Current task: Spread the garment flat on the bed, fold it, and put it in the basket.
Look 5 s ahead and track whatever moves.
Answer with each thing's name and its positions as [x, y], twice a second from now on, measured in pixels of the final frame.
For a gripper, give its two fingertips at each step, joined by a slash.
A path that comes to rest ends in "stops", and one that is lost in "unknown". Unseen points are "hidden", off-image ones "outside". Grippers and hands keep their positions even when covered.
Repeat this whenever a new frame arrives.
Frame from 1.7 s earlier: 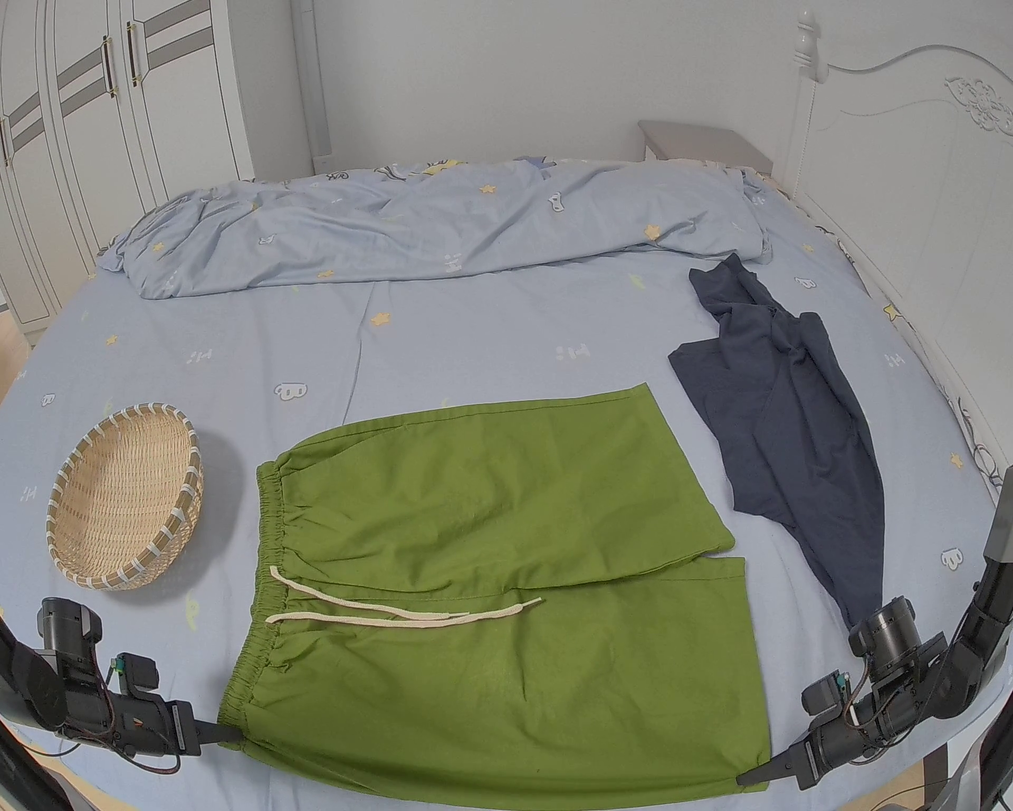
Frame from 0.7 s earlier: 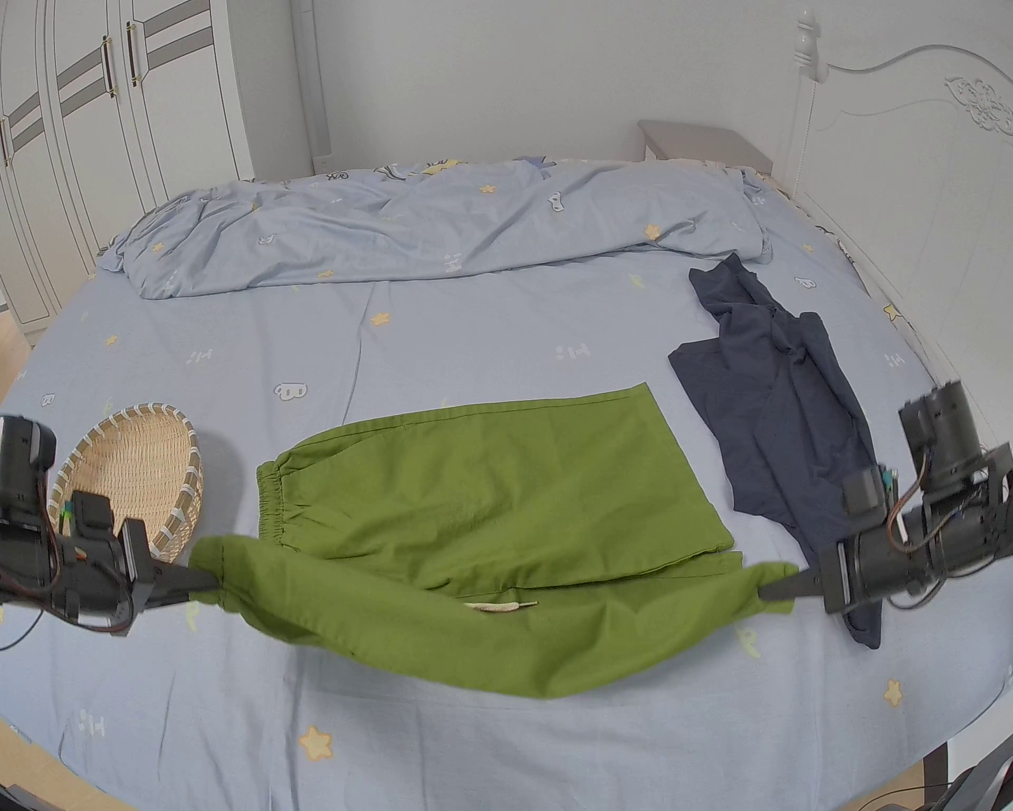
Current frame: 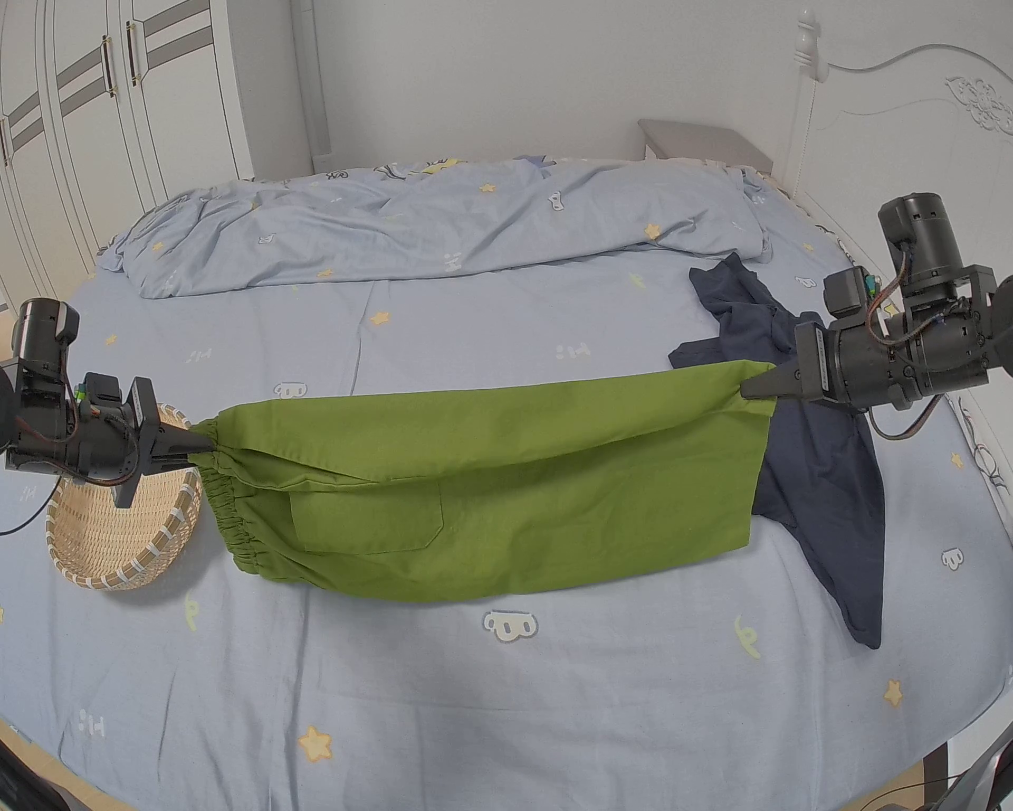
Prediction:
robot's left gripper: [207, 451]/[211, 445] [215, 468]/[218, 462] [219, 479]/[223, 473] [220, 482]/[224, 476] [217, 474]/[220, 468] [229, 448]/[232, 442] [235, 460]/[239, 456] [240, 456]/[244, 451] [244, 458]/[247, 453] [254, 452]/[257, 447] [262, 459]/[266, 454]
robot's right gripper: [745, 390]/[749, 391] [739, 379]/[743, 380] [709, 477]/[714, 476] [713, 480]/[718, 479] [709, 380]/[714, 381] [687, 364]/[692, 365] [678, 387]/[682, 387] [674, 392]/[678, 392] [666, 402]/[670, 402] [668, 405]/[673, 405] [667, 412]/[672, 412]

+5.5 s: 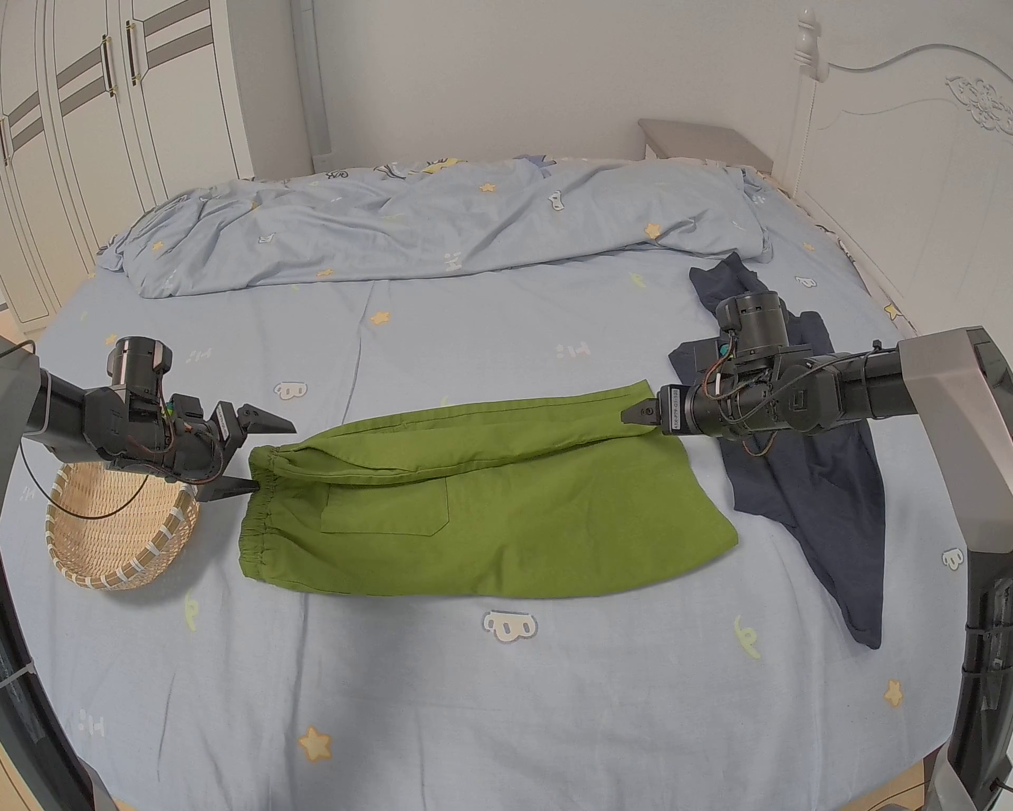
green shorts: [486, 497] [483, 494] [480, 490] [480, 489] [480, 489] [480, 489] [480, 489] [474, 488] [466, 485] stops
robot's left gripper: [259, 480]/[294, 429] [271, 449]/[304, 391] [267, 428]/[296, 372] [260, 433]/[291, 377] [241, 493]/[280, 452] [264, 513]/[304, 479] [267, 520]/[307, 488] [289, 512]/[302, 501] [275, 485]/[282, 479] [265, 468]/[272, 462] [266, 472]/[273, 466]
robot's right gripper: [626, 416]/[687, 417] [625, 422]/[686, 426] [652, 420]/[712, 429] [689, 389]/[748, 403] [701, 392]/[759, 407] [699, 396]/[757, 410] [699, 396]/[757, 411] [700, 396]/[758, 410] [698, 407]/[749, 428] [693, 417]/[738, 442] [658, 467]/[704, 489]

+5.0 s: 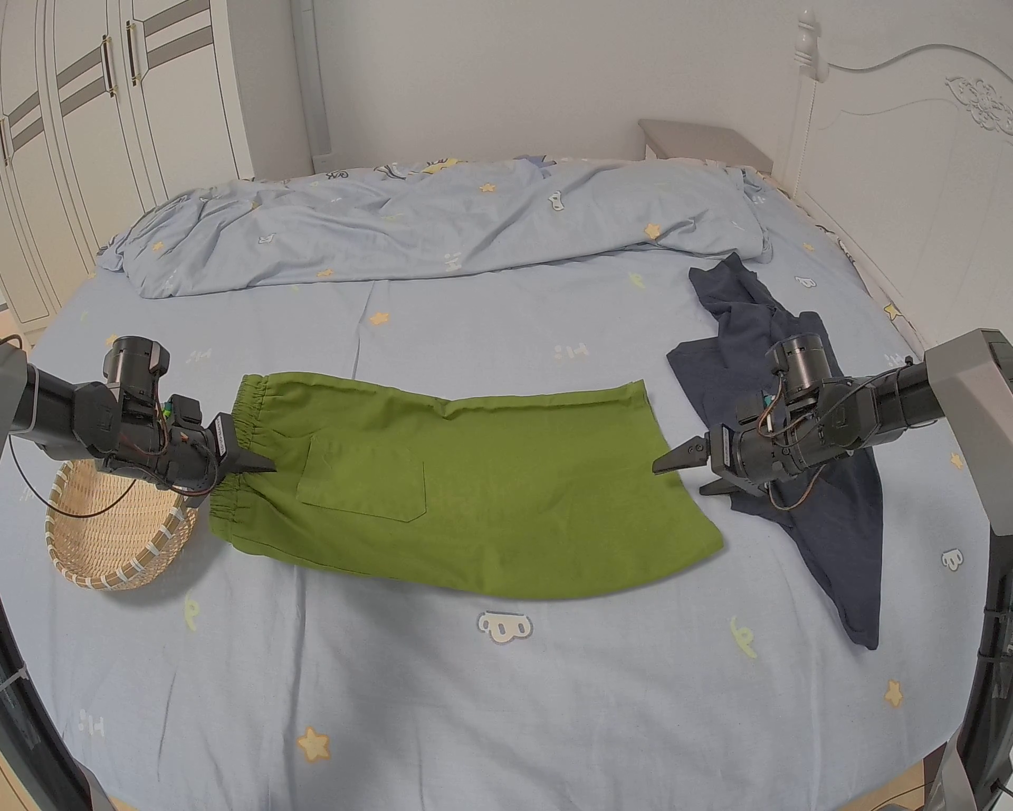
green shorts: [457, 485] [456, 485] [455, 486] [454, 487] [453, 489] [455, 486] [461, 478] [464, 488] [458, 565] [453, 643] [453, 675]
robot's left gripper: [266, 472]/[273, 466] [267, 471]/[273, 465] [265, 471]/[272, 465] [266, 474]/[272, 468] [265, 472]/[272, 466] [265, 472]/[271, 465] [263, 472]/[270, 465] [261, 472]/[267, 465] [238, 512]/[245, 506] [211, 620]/[218, 617] [212, 647]/[219, 645]
robot's right gripper: [658, 467]/[704, 489] [640, 502]/[686, 517] [631, 522]/[676, 533] [639, 517]/[683, 531] [643, 514]/[685, 529] [654, 529]/[657, 529] [660, 509]/[664, 510] [691, 469]/[695, 470] [704, 527]/[708, 528] [724, 684]/[728, 683] [717, 733]/[721, 731]

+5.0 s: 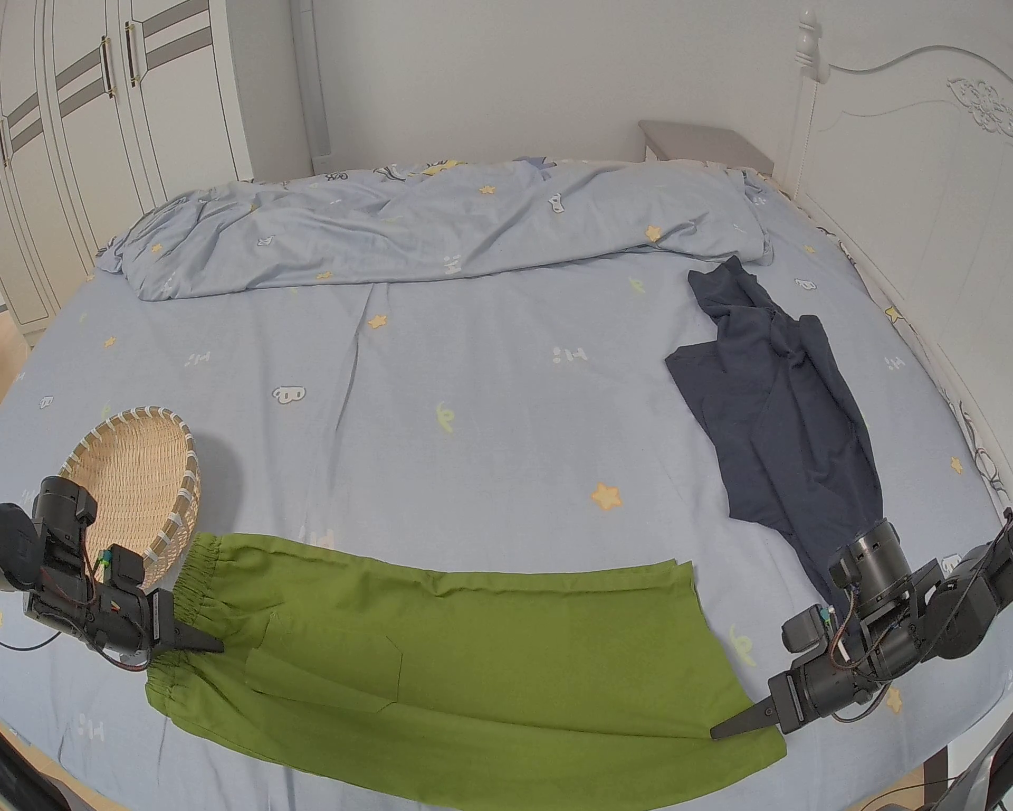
green shorts: [453, 675] [434, 675] [374, 656] [380, 657] [411, 656] [455, 674] [486, 686] [499, 690] [510, 691] stops
robot's left gripper: [212, 647]/[219, 645] [200, 634]/[207, 632] [129, 582]/[137, 580] [152, 590]/[162, 589] [272, 584]/[288, 585] [444, 615]/[464, 616] [525, 649]/[545, 652] [549, 668]/[574, 671] [520, 652]/[645, 654] [400, 613]/[500, 577] [327, 667]/[382, 650]
robot's right gripper: [717, 733]/[721, 731] [699, 714]/[744, 697] [735, 612]/[783, 596] [758, 603]/[804, 586] [767, 593]/[812, 577] [767, 597]/[812, 580] [763, 604]/[808, 586] [762, 607]/[808, 589] [758, 615]/[804, 595] [750, 628]/[796, 603] [738, 651]/[785, 620]

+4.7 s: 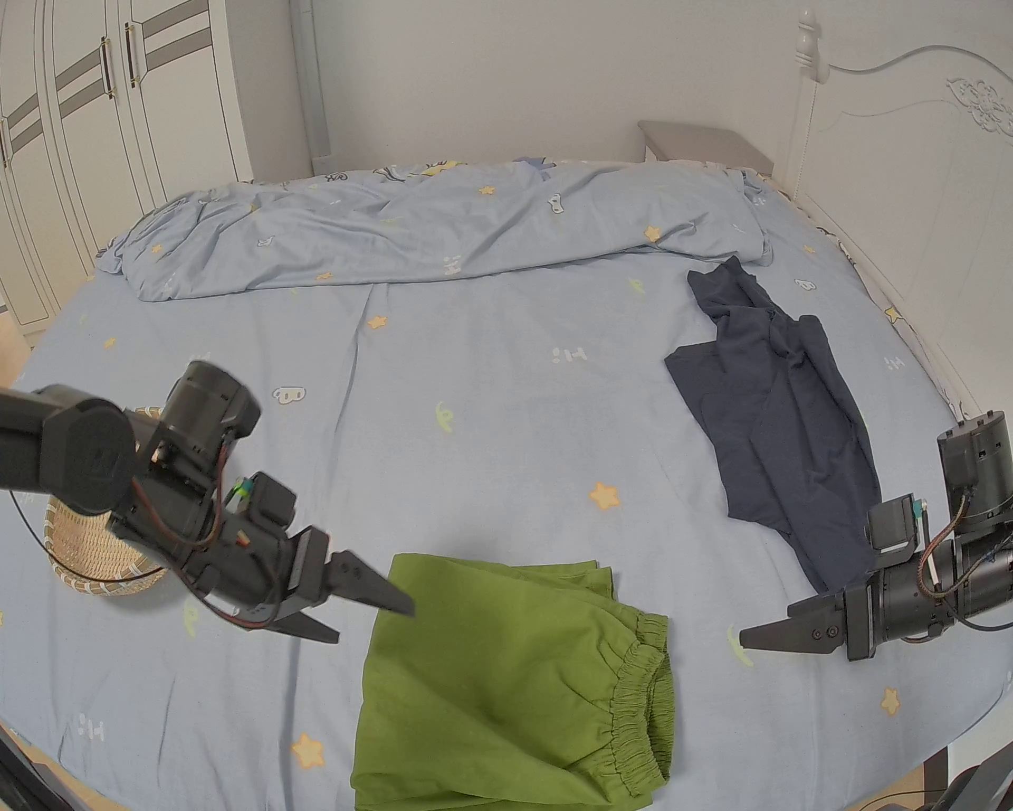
green shorts: [510, 691] [510, 691] [510, 691] [489, 681] [468, 671] [411, 646] [320, 604] [313, 587] [309, 577] [299, 559] [294, 558]
robot's left gripper: [340, 632]/[412, 608] [349, 674]/[403, 662] [378, 672]/[434, 669] [423, 679]/[483, 669] [447, 676]/[454, 675] [357, 633]/[363, 631] [284, 574]/[289, 572] [280, 568]/[284, 566] [274, 549]/[278, 547] [260, 525]/[264, 522] [260, 522]/[264, 520]
robot's right gripper: [743, 640]/[789, 612] [737, 654]/[784, 622] stops

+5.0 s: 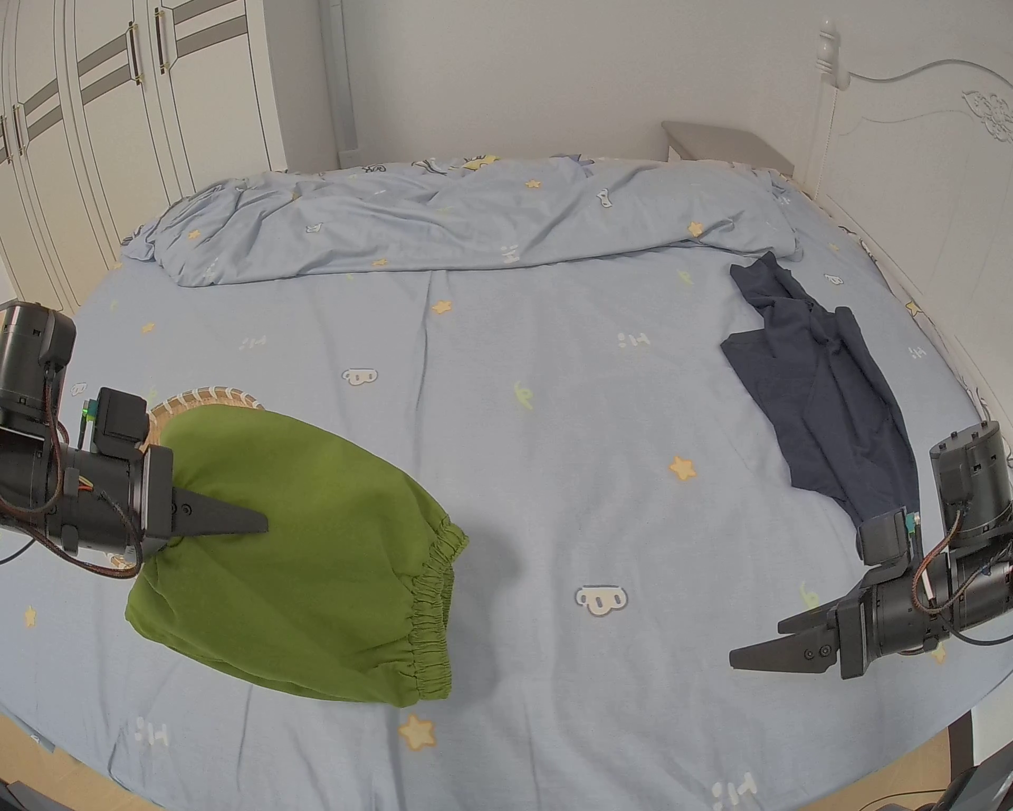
green shorts: [294, 558] [298, 532] [302, 506] [289, 462] [261, 424] [253, 467] stops
robot's left gripper: [260, 522]/[264, 520] [263, 534]/[267, 533] [298, 538]/[302, 542] [231, 372]/[236, 373] [220, 365]/[225, 364] [201, 468]/[205, 466] [189, 496]/[223, 477] [141, 440]/[191, 416] [81, 470]/[132, 488] [46, 643]/[100, 681] [80, 719]/[147, 757]
robot's right gripper: [733, 660]/[780, 628] [733, 660]/[780, 628] [733, 658]/[779, 627] [737, 650]/[786, 618] [738, 652]/[787, 620] [736, 655]/[786, 622] [736, 659]/[785, 626] [751, 652]/[798, 612] [833, 655]/[873, 604] [891, 770]/[930, 697] [904, 741]/[957, 684]

